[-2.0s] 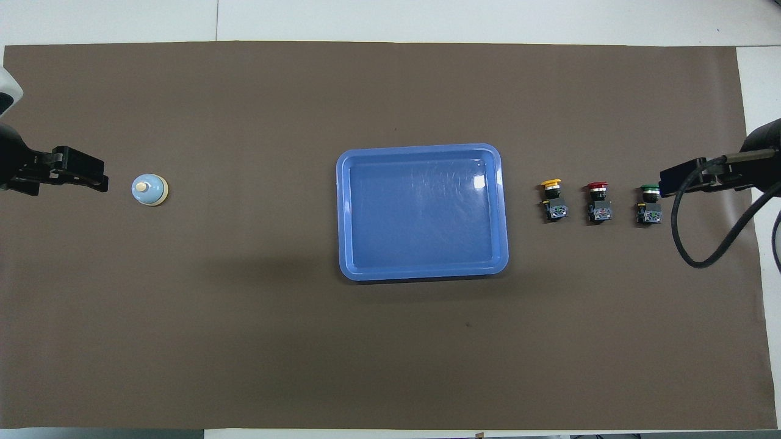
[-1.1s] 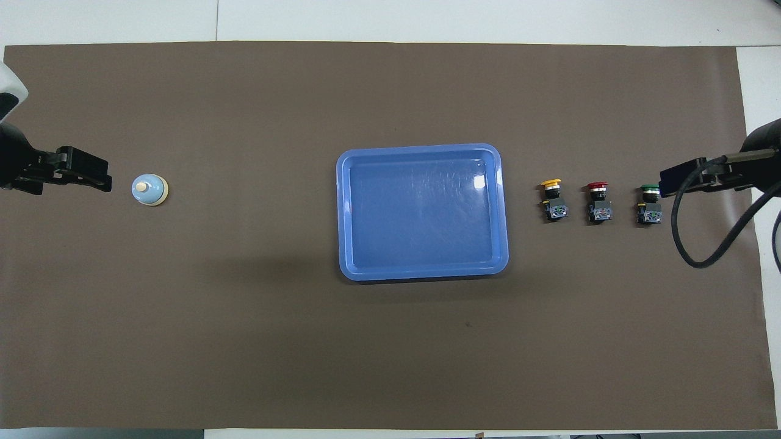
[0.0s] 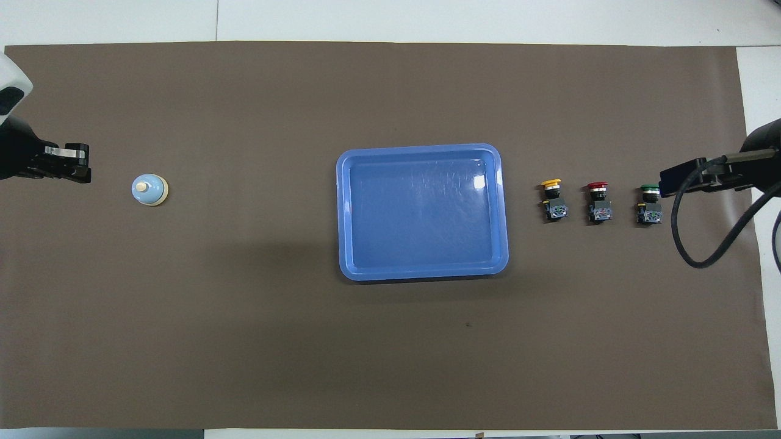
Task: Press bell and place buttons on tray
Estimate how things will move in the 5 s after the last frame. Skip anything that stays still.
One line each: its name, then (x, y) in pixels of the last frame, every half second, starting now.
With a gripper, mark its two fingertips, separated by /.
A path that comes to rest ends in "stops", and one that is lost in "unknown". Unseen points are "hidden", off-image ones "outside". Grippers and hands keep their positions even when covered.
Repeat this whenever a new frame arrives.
robot's left gripper: (79, 173)/(79, 173) (85, 171)/(84, 171) (77, 164)/(77, 164) (90, 169)/(89, 169) (100, 174)/(99, 174) (126, 178)/(125, 178) (131, 183)/(131, 183) (102, 172)/(64, 175) (72, 209)/(7, 213) (89, 214)/(25, 216) (83, 212)/(18, 215)
robot's right gripper: (737, 182)/(666, 188) (737, 182)/(666, 188) (737, 182)/(666, 188) (737, 182)/(666, 188) (737, 182)/(666, 188) (737, 182)/(666, 188) (737, 182)/(666, 188) (737, 182)/(666, 188) (737, 182)/(666, 188) (747, 182)/(676, 187) (766, 172)/(701, 175)

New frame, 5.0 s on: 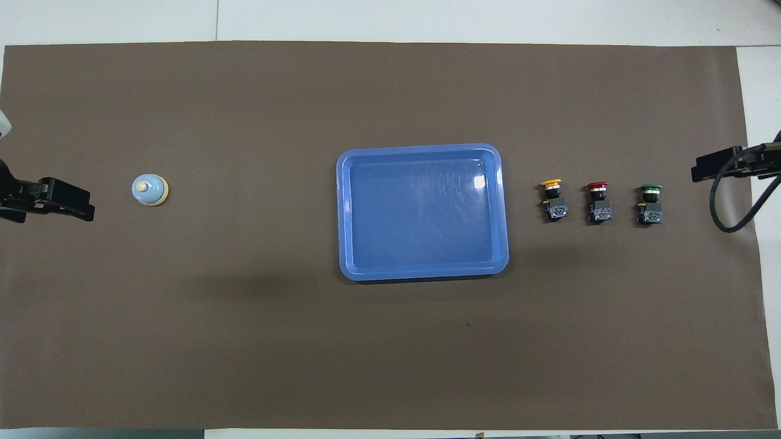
green push button: (649, 204) (649, 204) (649, 204) (650, 204) (652, 204) (652, 200) (554, 164) (455, 185) hidden (472, 202) (472, 202)
robot's right gripper: (765, 171)/(700, 174) (720, 168)/(670, 172) (697, 200)/(651, 202) (691, 209)/(647, 210) (671, 209)/(640, 208) (656, 193)/(637, 193) (533, 171)/(512, 169) (480, 199)/(462, 198) (492, 207)/(452, 206) (571, 174)/(525, 176) (624, 181)/(580, 185)

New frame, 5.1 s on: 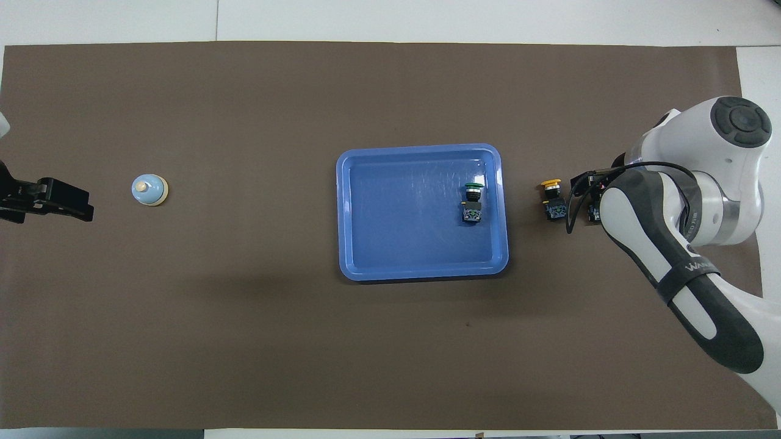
red push button: (599, 202) (599, 202) (599, 202) (590, 186) (479, 175) (426, 194) stops
robot's right gripper: (625, 186)/(581, 190) (634, 197)/(591, 201) (624, 205)/(586, 209) (604, 191)/(585, 194) (500, 181)/(480, 180) (438, 204)/(419, 202) (444, 207)/(418, 204) (519, 173)/(473, 171) (581, 180)/(538, 187) (575, 200)/(535, 206) (564, 201)/(545, 204)

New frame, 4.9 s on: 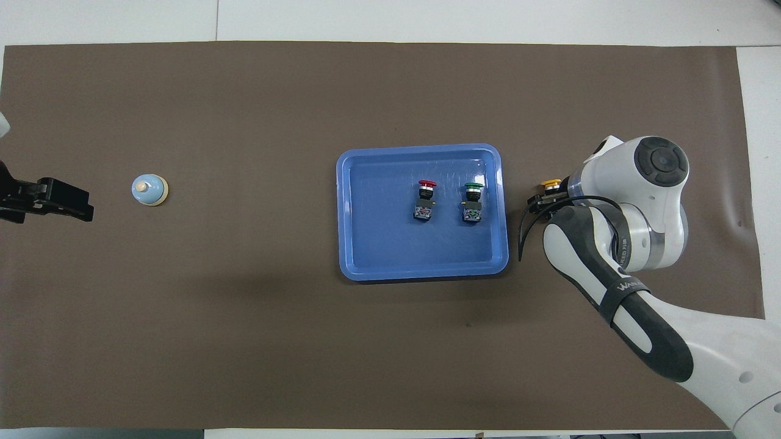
yellow push button: (554, 200) (544, 181) hidden hidden hidden hidden (388, 210) stops
robot's left gripper: (82, 212)/(17, 215) (82, 212)/(17, 215) (82, 212)/(17, 215) (82, 212)/(17, 215) (82, 212)/(17, 215) (82, 212)/(17, 215) (82, 212)/(17, 215) (82, 212)/(17, 215) (82, 212)/(17, 215) (84, 213)/(23, 215) (62, 211)/(55, 212)
robot's right gripper: (566, 202)/(543, 206) (550, 187)/(530, 188) (422, 197)/(401, 195) (402, 201)/(382, 199) (400, 216)/(380, 214) (440, 199)/(392, 197) (621, 185)/(556, 191) (734, 190)/(667, 187) (745, 192)/(677, 188) (738, 200)/(671, 197) (739, 202)/(671, 199)

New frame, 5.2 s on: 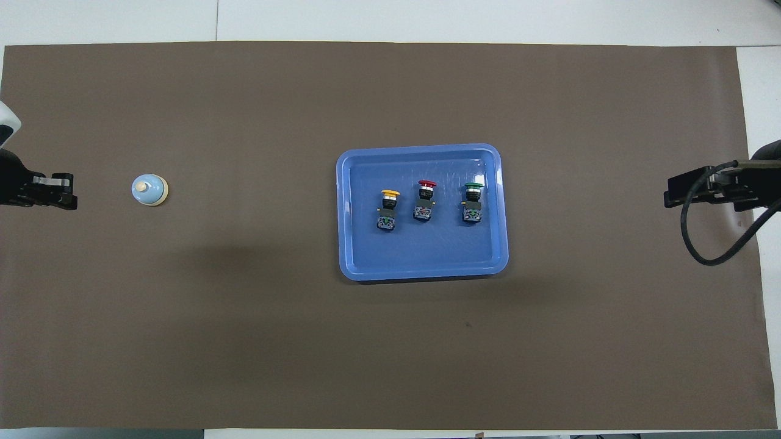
robot's left gripper: (65, 202)/(65, 202) (122, 178)/(122, 178) (137, 186)/(136, 186) (129, 185)/(128, 185) (101, 185)/(64, 188) (75, 214)/(12, 219) (92, 213)/(29, 216) (93, 211)/(29, 213) stops

